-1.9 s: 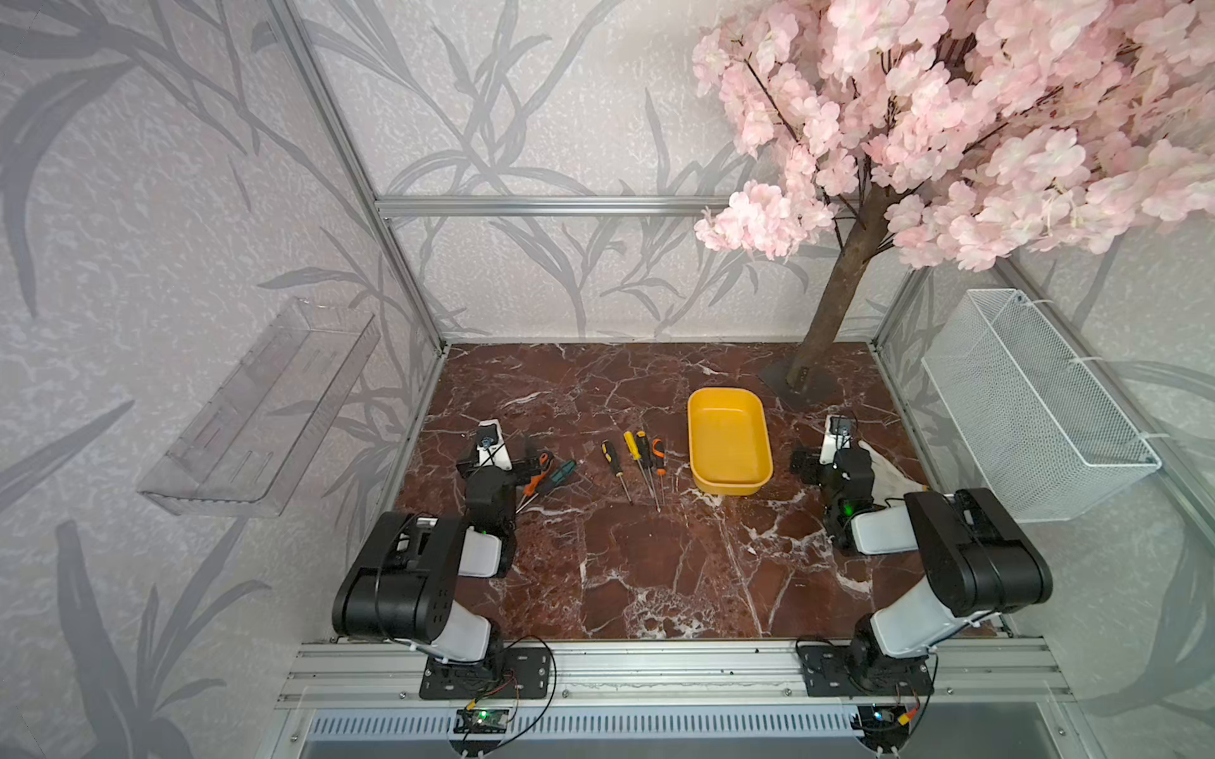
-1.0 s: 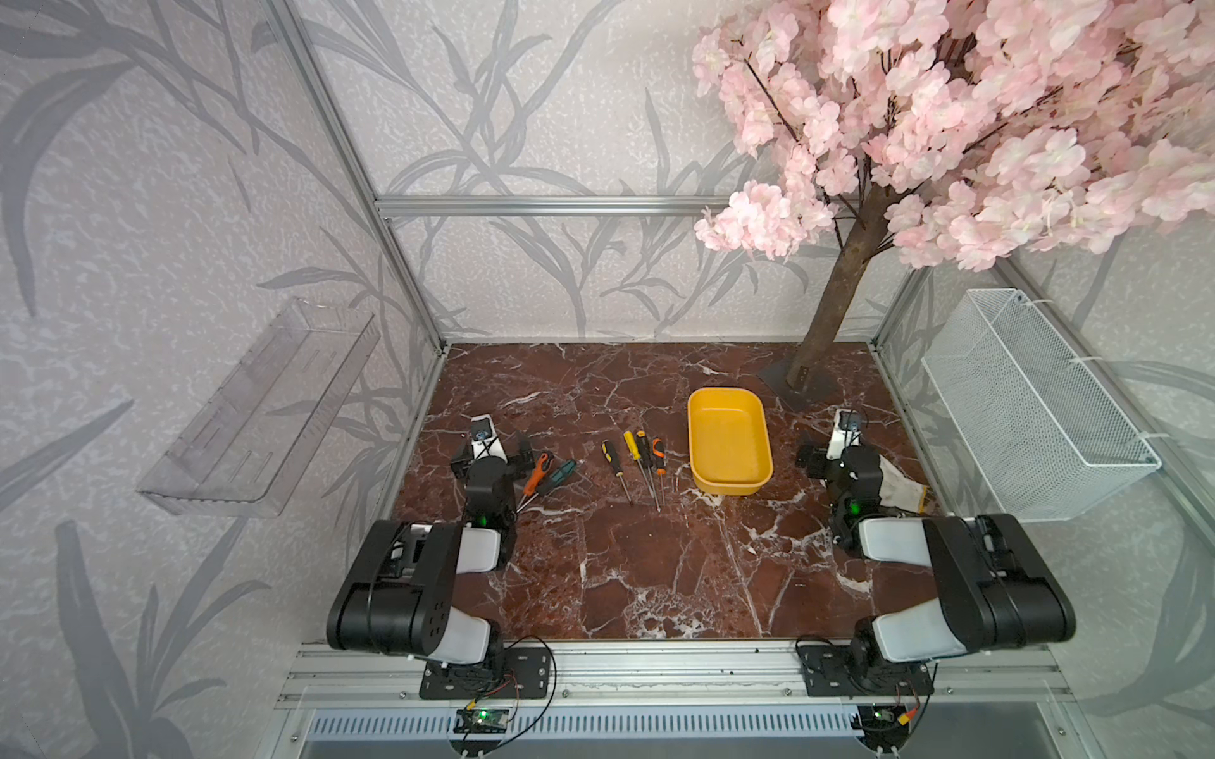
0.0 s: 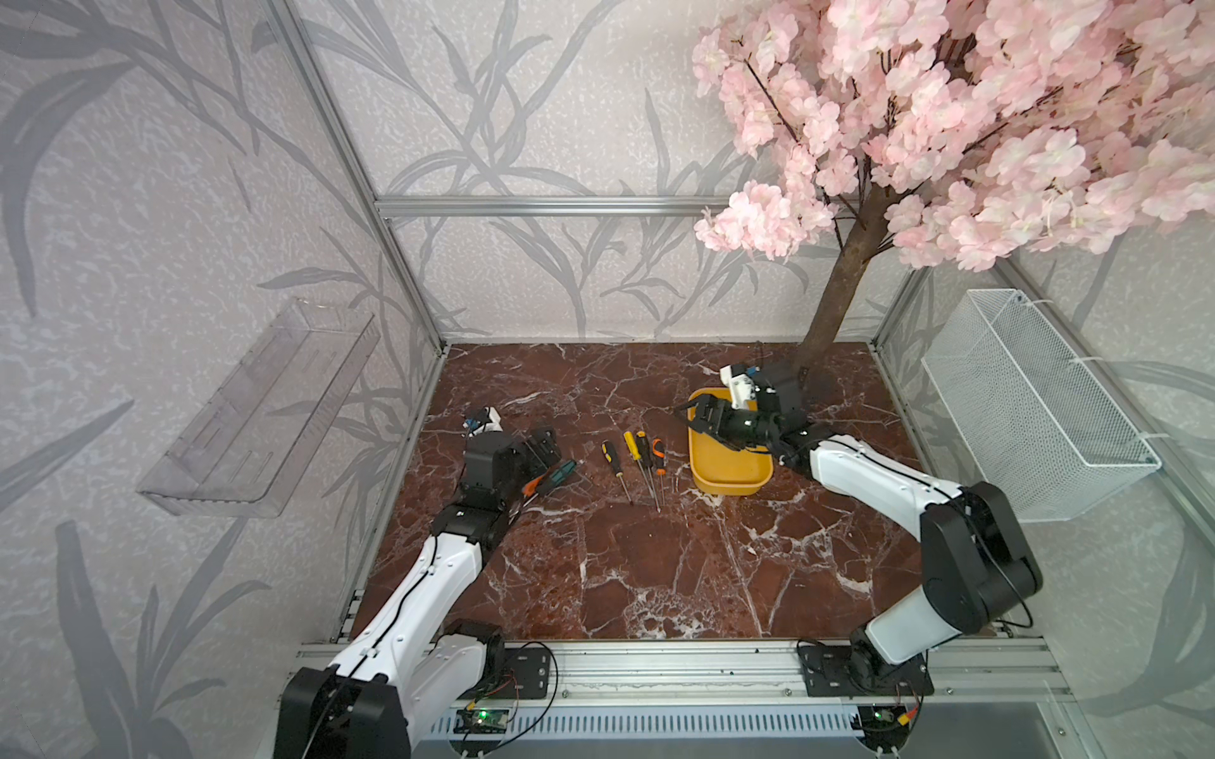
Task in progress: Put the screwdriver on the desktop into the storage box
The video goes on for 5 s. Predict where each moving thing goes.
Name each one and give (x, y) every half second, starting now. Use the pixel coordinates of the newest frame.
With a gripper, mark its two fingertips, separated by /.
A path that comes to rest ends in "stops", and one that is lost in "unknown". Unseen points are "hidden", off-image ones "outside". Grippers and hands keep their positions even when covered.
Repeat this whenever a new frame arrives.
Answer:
stubby orange and black screwdriver: (659, 457) (659, 457) (659, 457) (659, 457) (660, 457) (675, 428) (707, 424) (705, 434) (697, 442) stops
robot's left gripper: (513, 453)/(552, 429) (523, 473)/(560, 449) (527, 476)/(563, 452) (529, 487)/(564, 462) (531, 487)/(566, 461) (540, 484)/(572, 458) (550, 483)/(582, 459) (551, 483)/(583, 459) (551, 482)/(584, 458) (569, 460)/(603, 442) (584, 466)/(621, 452)
robot's right gripper: (677, 412)/(702, 427) (635, 425)/(660, 426) (654, 449)/(673, 446) (651, 456)/(669, 453) (653, 458)/(663, 457) (656, 413)/(667, 412) (710, 415)/(721, 416) (699, 430)/(709, 431) (692, 422)/(711, 423) (686, 427)/(706, 427) (647, 425)/(668, 423)

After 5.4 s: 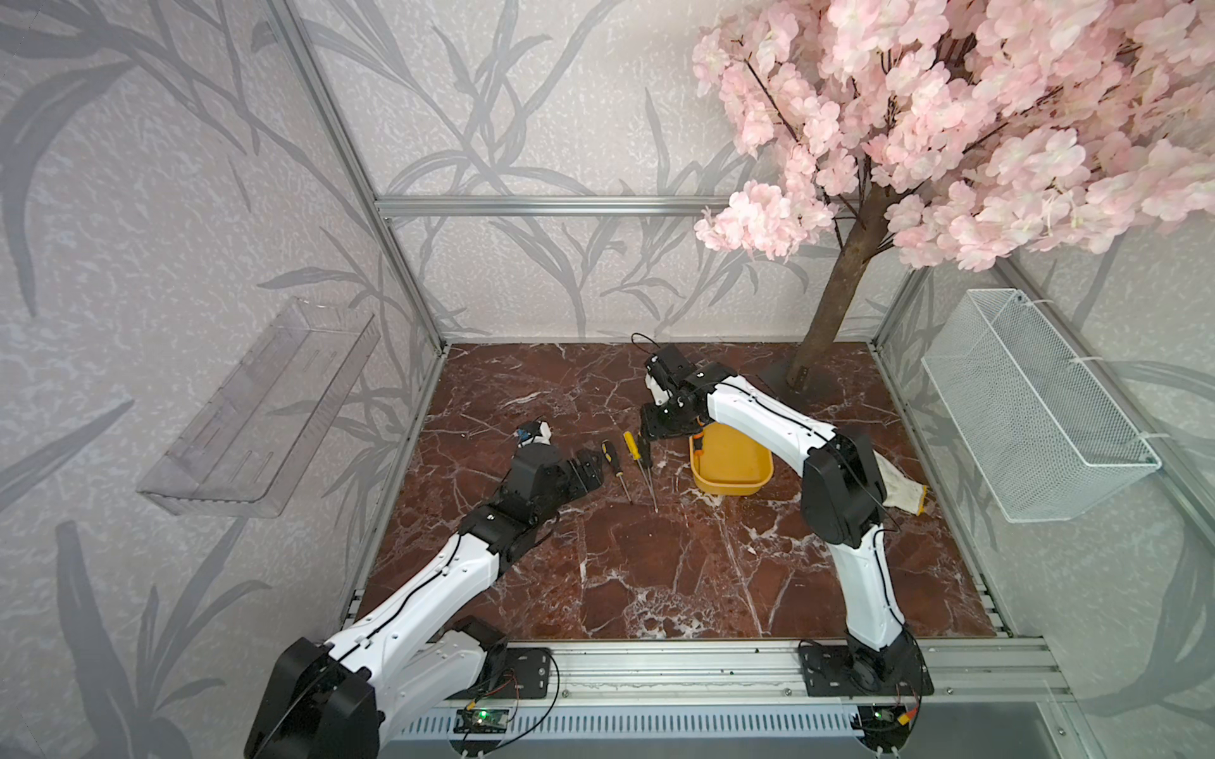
long black screwdriver: (649, 465) (649, 465) (649, 466) (650, 469) (663, 457) (690, 446) (720, 446) (713, 448) stops
robot's left gripper: (560, 473)/(598, 455) (544, 486)/(581, 464) (540, 493)/(577, 470) (543, 495)/(579, 472) (546, 494)/(582, 472) (587, 466)/(624, 449) (624, 477)/(661, 467) (620, 481)/(657, 471) (609, 474)/(647, 462) (548, 472)/(582, 450) (521, 489)/(556, 462)
robot's right gripper: (640, 433)/(661, 431) (635, 436)/(655, 434) (638, 442)/(655, 441) (640, 446)/(656, 444) (645, 446)/(655, 445) (674, 408)/(686, 407) (709, 412)/(720, 413) (705, 421)/(716, 423) (696, 410)/(718, 412) (645, 412)/(668, 410) (618, 430)/(640, 426)

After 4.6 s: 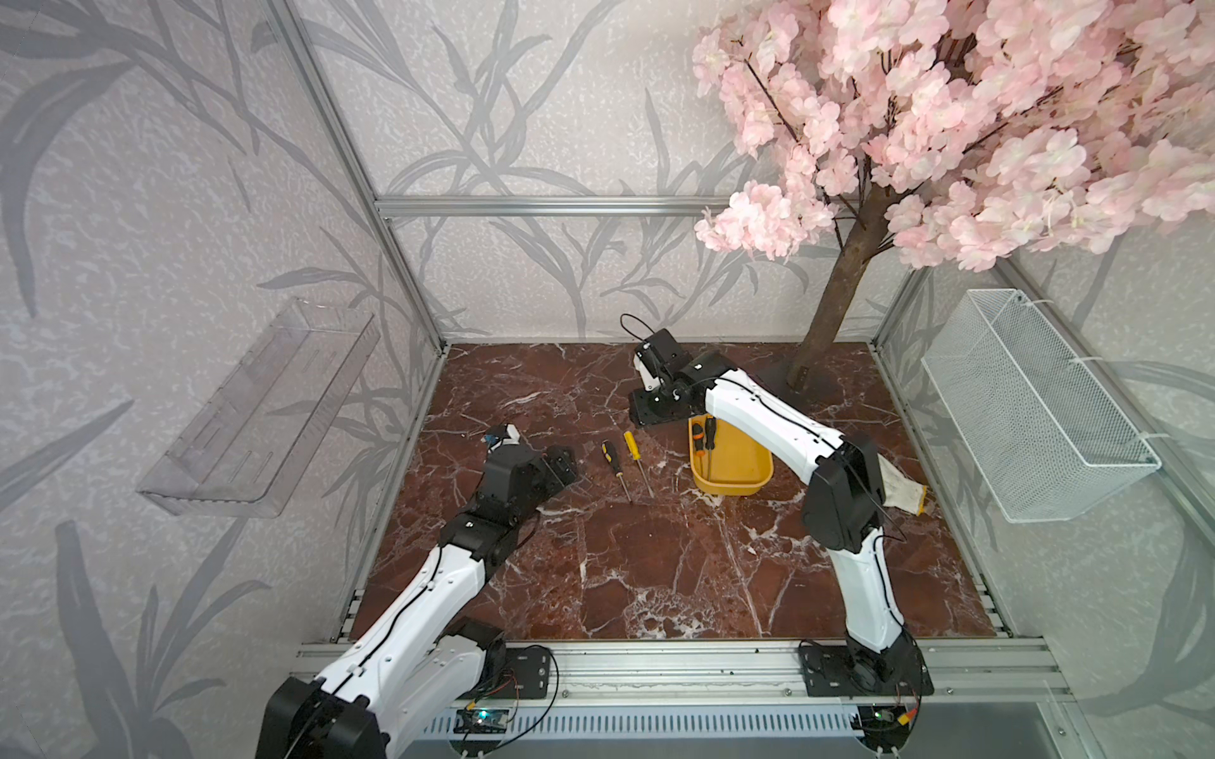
yellow screwdriver: (638, 459) (638, 459) (638, 459) (638, 459) (639, 460) (643, 457) (652, 437) (698, 422) (724, 432) (722, 444) (720, 449)
robot's left gripper: (537, 474)/(571, 450) (521, 490)/(555, 463) (525, 491)/(559, 464) (524, 492)/(557, 464) (524, 494)/(556, 466) (526, 495)/(558, 468) (535, 493)/(566, 467) (563, 483)/(595, 461) (589, 485)/(621, 466) stops
robot's right gripper: (631, 414)/(654, 411) (618, 431)/(641, 426) (620, 438)/(643, 432) (623, 445)/(642, 441) (627, 448)/(640, 444) (631, 445)/(638, 443) (635, 416)/(643, 415) (682, 404)/(690, 404) (717, 413)/(725, 414) (716, 425)/(724, 426) (712, 422)/(729, 425)

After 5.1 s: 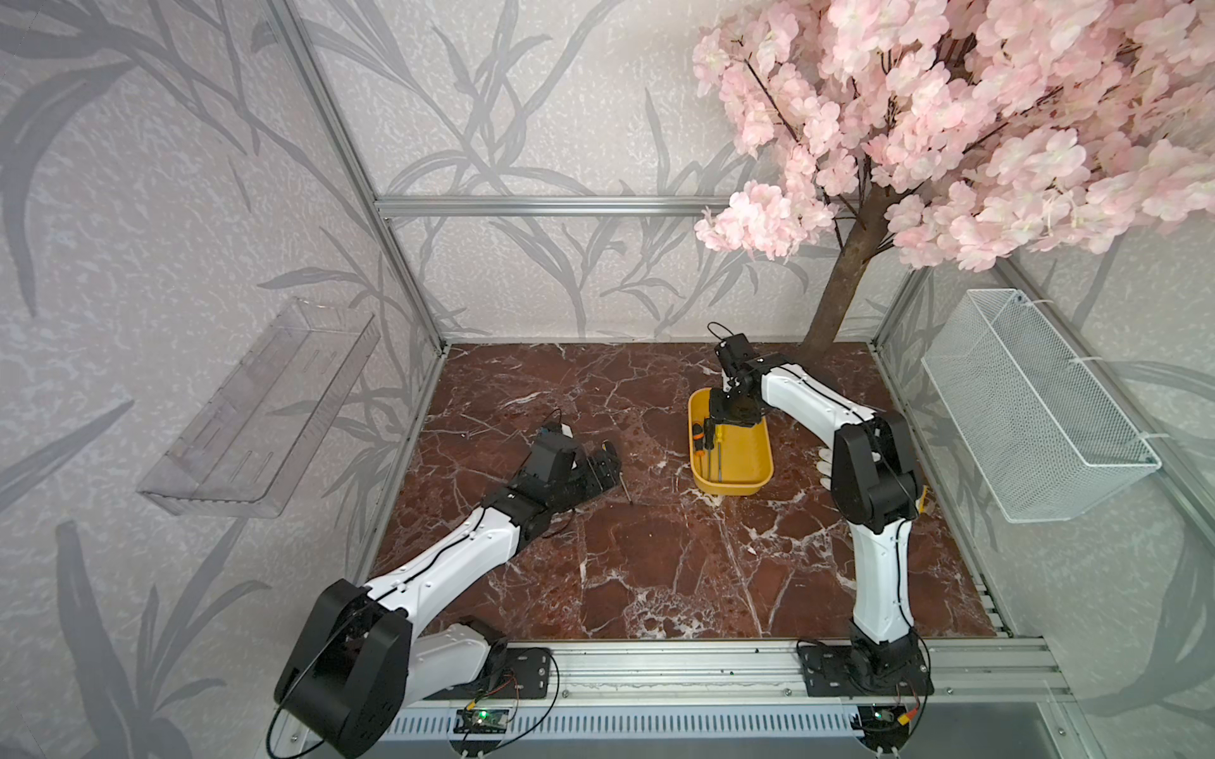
black and yellow screwdriver: (615, 469) (615, 469) (615, 469) (615, 469) (615, 469) (615, 469) (616, 469) (620, 467) (634, 453) (676, 437) (725, 438)
robot's left gripper: (585, 482)/(619, 463) (545, 460)/(577, 437) (514, 481)/(542, 452) (509, 488)/(536, 458) (508, 494)/(534, 463) (508, 495)/(534, 464) (509, 496)/(535, 465) (511, 496)/(536, 465) (529, 481)/(557, 455) (562, 465)/(593, 443) (594, 467)/(628, 451)
robot's right gripper: (711, 418)/(729, 420) (680, 413)/(701, 413) (625, 424)/(649, 420) (603, 438)/(629, 432) (602, 450)/(628, 444) (603, 459)/(622, 454) (604, 462)/(618, 458) (608, 461)/(615, 459) (617, 437)/(625, 435) (668, 421)/(676, 420) (716, 416)/(724, 417)

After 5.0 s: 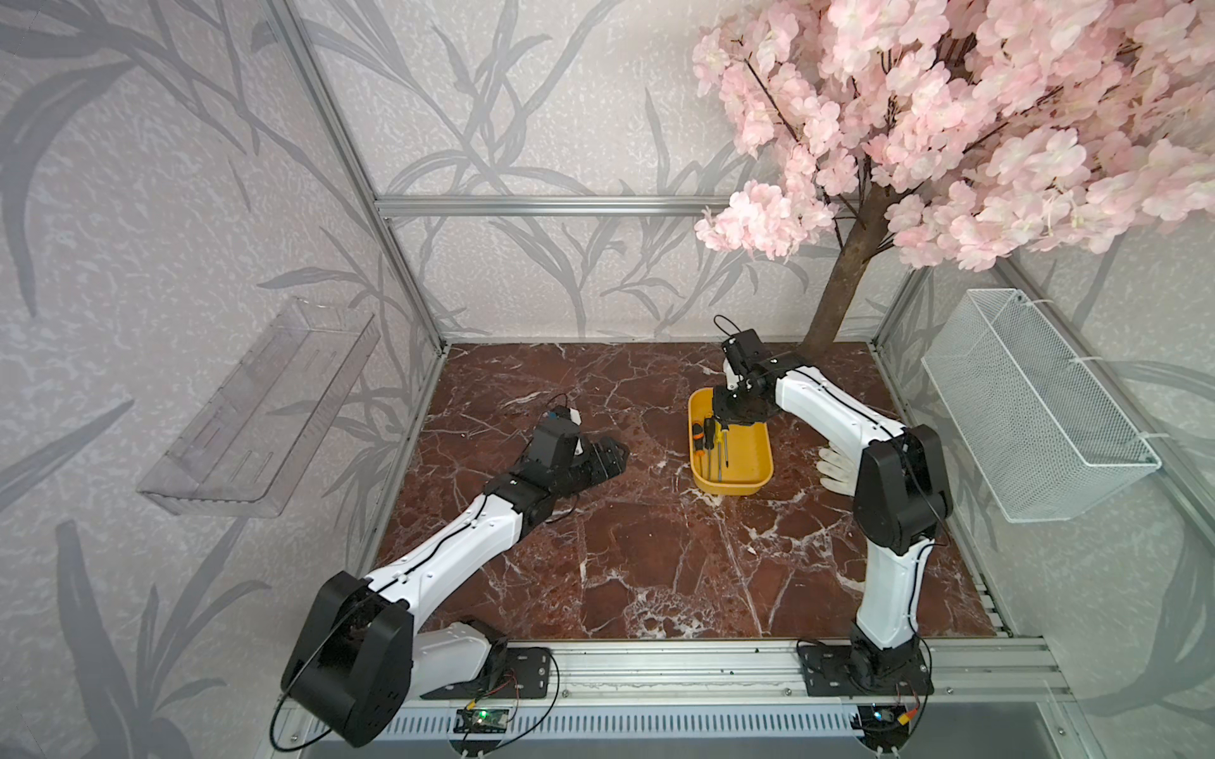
long black screwdriver: (710, 448) (710, 448) (710, 448) (710, 448) (710, 448) hidden (710, 448) (710, 448) (710, 448) (703, 449) (685, 453)
yellow storage box: (729, 440) (729, 440) (729, 440) (729, 440) (729, 440) (729, 440) (729, 440) (729, 440) (729, 440) (722, 442) (705, 446)
robot's left gripper: (594, 467)/(628, 451) (601, 471)/(635, 455) (599, 470)/(633, 454) (590, 470)/(623, 454) (543, 467)/(580, 445) (540, 465)/(571, 450) (540, 478)/(572, 466) (554, 480)/(580, 472) (558, 481)/(585, 475) (557, 480)/(583, 476) (565, 488)/(590, 485)
robot's right gripper: (716, 416)/(724, 417) (725, 422)/(733, 423) (721, 426)/(734, 428) (716, 419)/(734, 422) (692, 424)/(713, 425) (685, 468)/(706, 466) (694, 483)/(716, 482) (698, 479)/(720, 479) (753, 448)/(779, 456) (755, 460)/(773, 465) (733, 466)/(738, 467)

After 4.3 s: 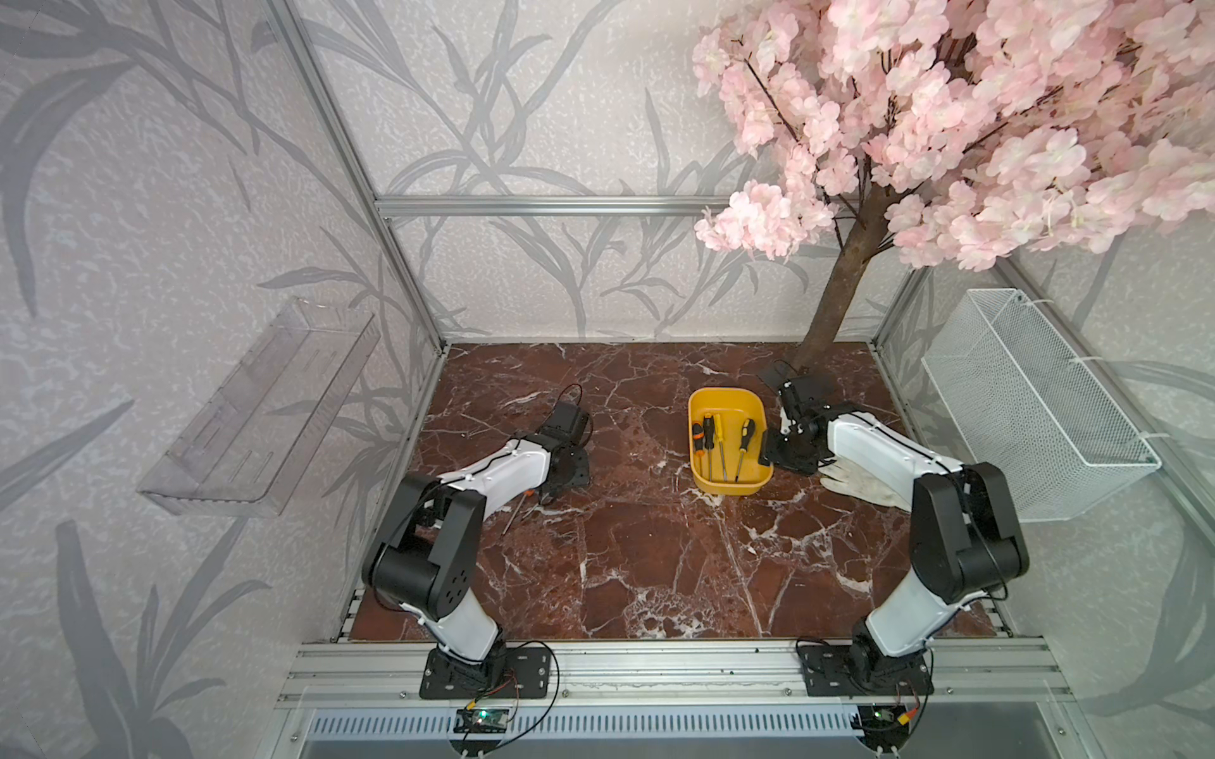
stubby orange and black screwdriver: (697, 442) (680, 446) (663, 449) (649, 452) stops
long black screwdriver: (710, 448) (692, 451) (675, 455) (661, 457) stops
yellow screwdriver: (721, 450) (705, 452) (688, 455) (674, 457) stops
black and yellow screwdriver: (742, 448) (726, 451) (710, 455) (697, 457) stops
green screwdriver: (554, 488) (558, 489) (561, 490) (574, 488) (623, 470) (671, 453) (691, 446) stops
yellow storage box: (729, 440) (712, 444) (695, 448) (681, 452) stops
robot's left gripper: (558, 481)/(583, 477) (564, 488)/(590, 485) (569, 488)/(588, 485) (576, 488)/(586, 486) (604, 441)/(615, 439) (684, 422)/(694, 422) (685, 438)/(695, 438) (682, 433)/(700, 434) (623, 412)/(655, 410) (531, 463)/(575, 449) (520, 477)/(557, 462)
robot's right gripper: (758, 460)/(782, 467) (744, 462)/(751, 464) (714, 471)/(719, 471) (707, 473)/(718, 472) (723, 451)/(741, 453) (752, 468)/(774, 472) (762, 473)/(785, 478) (761, 474)/(784, 479) (749, 474)/(773, 478) (727, 473)/(751, 475) (726, 474)/(750, 476)

